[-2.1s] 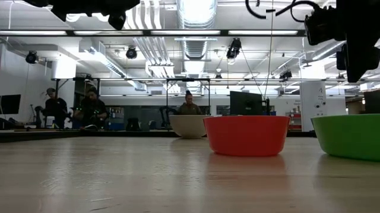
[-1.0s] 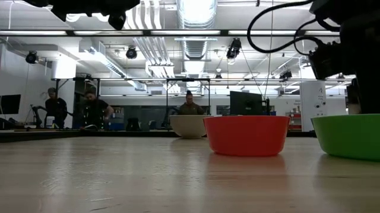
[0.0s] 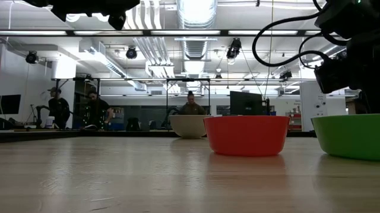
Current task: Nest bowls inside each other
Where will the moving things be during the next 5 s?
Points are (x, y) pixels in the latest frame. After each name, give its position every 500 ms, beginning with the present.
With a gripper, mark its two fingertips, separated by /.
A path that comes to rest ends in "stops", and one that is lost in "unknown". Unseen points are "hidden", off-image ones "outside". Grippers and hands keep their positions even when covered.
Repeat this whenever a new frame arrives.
green bowl: (363, 137) (369, 118) (356, 100) (322, 63) (287, 51) (253, 56) (220, 62) (204, 71) (195, 78) (198, 85) (195, 93)
robot's right gripper: outside outside (356, 113)/(356, 113) (317, 80)/(317, 80) (288, 65)/(288, 65) (260, 67)/(260, 67) (228, 70)/(228, 70) (210, 79)/(210, 79) (205, 86)/(205, 86) (209, 90)/(209, 90) (205, 97)/(205, 97)

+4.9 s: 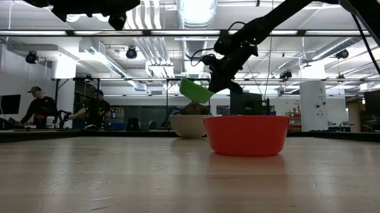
green bowl: (197, 91) (190, 102) (198, 101) (194, 106) (193, 109) (194, 111) (193, 115) (194, 120) (194, 120) hidden hidden
robot's right gripper: (207, 95)/(207, 95) (202, 105)/(202, 105) (209, 102)/(209, 102) (207, 109)/(207, 109) (205, 112)/(205, 112) (206, 112)/(206, 112) (204, 111)/(207, 113) (201, 106)/(205, 109) (200, 100)/(205, 104) (202, 104)/(207, 107) (208, 112)/(213, 114)

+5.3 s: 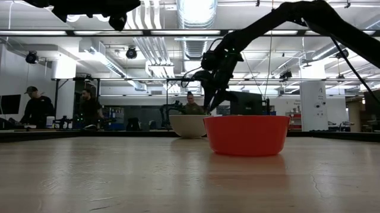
robot's right gripper: (205, 106)/(210, 109) (198, 78)/(202, 82) (196, 46)/(198, 51) (209, 27)/(210, 33) (234, 14)/(233, 21) (261, 3)/(258, 10) outside outside stops

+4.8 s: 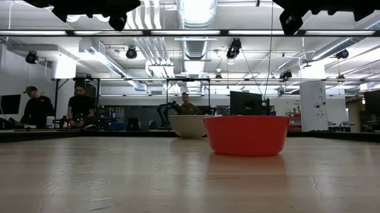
robot's left gripper: (139, 4)/(138, 2) (134, 13)/(133, 10) (125, 20)/(124, 18) (104, 20)/(103, 17) (76, 28)/(76, 24) (64, 30)/(65, 25) (45, 25)/(47, 14) (32, 25)/(27, 7) outside outside outside

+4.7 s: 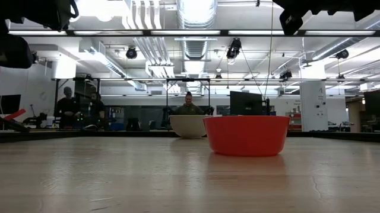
green bowl: hidden hidden hidden hidden hidden (5, 102) (26, 52) (98, 27) (156, 28) (171, 43) (177, 60)
robot's left gripper: outside outside outside outside outside outside (27, 82)/(27, 82) (108, 51)/(108, 51) (151, 48)/(151, 48) (166, 60)/(166, 59) (159, 69)/(160, 69)

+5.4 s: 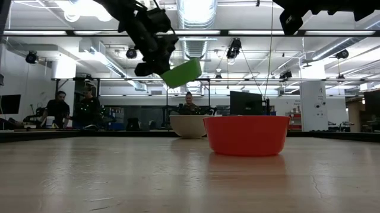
green bowl: (181, 73) (186, 83) (187, 92) (187, 98) (188, 104) (188, 105) (188, 106) (187, 108) (188, 112) hidden hidden
robot's left gripper: (170, 80)/(170, 80) (177, 86)/(177, 86) (173, 94)/(173, 94) (171, 100)/(171, 100) (174, 106)/(174, 106) (172, 109)/(172, 109) (172, 109)/(172, 109) (170, 110)/(172, 109) (170, 110)/(174, 108) (169, 110)/(175, 107) (179, 102)/(184, 99)

